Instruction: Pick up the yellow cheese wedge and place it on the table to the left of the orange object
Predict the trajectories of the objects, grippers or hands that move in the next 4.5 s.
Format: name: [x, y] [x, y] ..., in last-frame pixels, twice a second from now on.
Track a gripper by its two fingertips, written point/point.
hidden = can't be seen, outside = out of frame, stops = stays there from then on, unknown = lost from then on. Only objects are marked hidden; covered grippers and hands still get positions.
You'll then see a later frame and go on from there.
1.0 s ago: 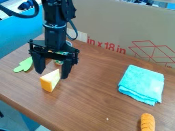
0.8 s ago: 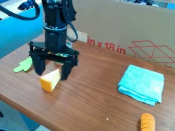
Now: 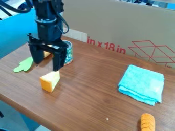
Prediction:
yellow cheese wedge: [50, 80] [50, 80] [50, 80] [47, 79] [44, 77] [41, 75] [64, 83] [98, 108] [102, 114] [102, 114]
black robot gripper: [39, 63]/[56, 71] [39, 67]/[55, 74] [39, 69]/[54, 75] [39, 71]/[53, 77] [39, 73]/[52, 78] [39, 74]/[51, 79] [62, 83]/[73, 88] [95, 106]/[107, 113] [98, 109]/[111, 116] [94, 99]/[112, 108]

